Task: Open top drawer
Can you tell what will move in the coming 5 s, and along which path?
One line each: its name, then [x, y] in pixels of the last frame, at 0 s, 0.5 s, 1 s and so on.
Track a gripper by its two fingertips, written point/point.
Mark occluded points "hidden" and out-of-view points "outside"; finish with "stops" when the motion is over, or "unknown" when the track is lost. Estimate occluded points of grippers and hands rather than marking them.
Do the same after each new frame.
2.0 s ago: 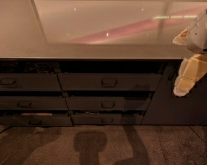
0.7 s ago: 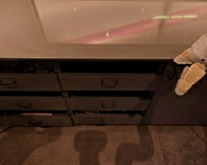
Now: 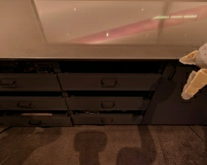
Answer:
robot gripper: [180, 60]/[185, 98] [176, 60]/[183, 109] [172, 61]/[179, 112] [168, 62]/[175, 111] [167, 64]/[174, 109] [166, 67]/[173, 108] [166, 69]/[172, 110] [168, 68]/[174, 106] [167, 67]/[171, 103] [163, 66]/[167, 102] [160, 66]/[162, 100]

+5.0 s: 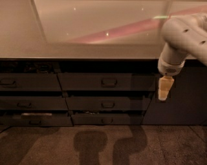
robot gripper: [160, 66]/[162, 100] [151, 68]/[156, 103] [149, 69]/[158, 103] [148, 70]/[159, 103] [149, 70]/[159, 102] [152, 70]/[160, 102] [159, 69]/[165, 105] [156, 71]/[165, 109] [157, 70]/[165, 105] [163, 70]/[169, 101] [163, 69]/[166, 100]

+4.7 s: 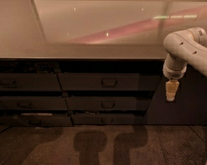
robot gripper: [166, 69]/[170, 100] [161, 70]/[165, 100] [153, 70]/[156, 100] [152, 71]/[156, 102] [149, 73]/[157, 104] [147, 75]/[159, 106] [147, 74]/[161, 106] [148, 73]/[162, 106] [149, 73]/[162, 105] [149, 72]/[163, 103] [150, 72]/[163, 101]

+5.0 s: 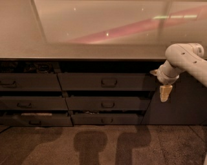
dark gray drawer: [109, 82] [109, 82] [109, 82] [109, 82] [109, 83] [109, 85] [109, 87] stops
robot gripper: [150, 72]/[163, 101] [151, 72]/[164, 101] [152, 72]/[165, 101] [153, 73]/[166, 102] [155, 74]/[168, 103] [157, 76]/[169, 106] [163, 77]/[174, 110] [169, 79]/[179, 114] [167, 86]/[179, 121] [166, 91]/[180, 126] [173, 84]/[182, 120]

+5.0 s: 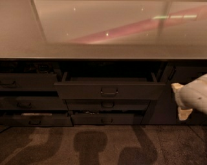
robot gripper: [173, 84]/[182, 120] [172, 81]/[180, 116] [171, 82]/[178, 117] [170, 85]/[177, 120] [169, 89]/[175, 123] [168, 88]/[175, 122] [163, 80]/[171, 113] [158, 73]/[168, 104] [156, 73]/[166, 104] [156, 79]/[162, 99] [156, 83]/[159, 92]

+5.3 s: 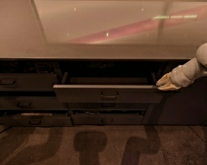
dark gray drawer: [110, 90] [110, 91] [110, 92] [110, 92] [110, 92] [110, 92] [110, 92] [110, 93] [110, 95] [110, 97] [111, 102]
robot gripper: [157, 84]/[158, 88] [157, 87]/[159, 90] [157, 89]/[159, 91] [157, 88]/[159, 91] [157, 88]/[159, 90] [155, 86]/[157, 88] [153, 86]/[155, 88] [144, 88]/[146, 90] [141, 91]/[143, 93] [142, 94]/[144, 97] [144, 100]/[146, 103]

